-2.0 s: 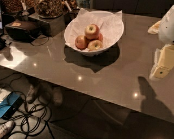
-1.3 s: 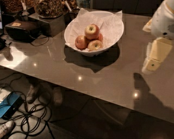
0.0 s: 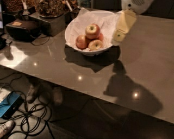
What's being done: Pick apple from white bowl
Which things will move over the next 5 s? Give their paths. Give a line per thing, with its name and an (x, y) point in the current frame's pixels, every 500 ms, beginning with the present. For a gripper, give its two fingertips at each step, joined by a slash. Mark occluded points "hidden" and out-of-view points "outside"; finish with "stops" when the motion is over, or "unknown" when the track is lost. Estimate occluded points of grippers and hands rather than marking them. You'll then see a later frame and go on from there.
robot gripper with yellow fingers: (114, 44)/(116, 15) (107, 41)/(111, 16) (100, 38)/(106, 16) (94, 36)/(102, 17) (91, 34)/(100, 18) (89, 34)/(100, 19) (87, 35)/(99, 21) (85, 37)/(98, 22) (84, 40)/(98, 25) (84, 39)/(95, 26) (86, 37)/(94, 27)

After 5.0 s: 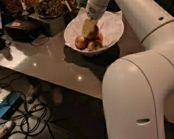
robot gripper with yellow fingers: (86, 37)/(94, 27) (86, 37)/(94, 27) (86, 37)/(94, 27) (86, 37)/(94, 27) (86, 37)/(94, 27) (81, 39)/(96, 25) (80, 39)/(97, 24) (83, 41)/(97, 26) (83, 42)/(97, 27) (84, 42)/(96, 28) (86, 42)/(94, 30)

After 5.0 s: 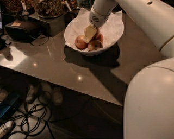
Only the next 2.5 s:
red-yellow apple: (92, 32) (92, 31) (91, 27) (89, 14) (85, 11) (82, 11)
robot gripper with yellow fingers: (86, 42)/(94, 30) (87, 40)/(93, 28) (86, 36)/(92, 24) (84, 23)/(91, 12) (81, 20)/(87, 8) (77, 20)/(84, 8)

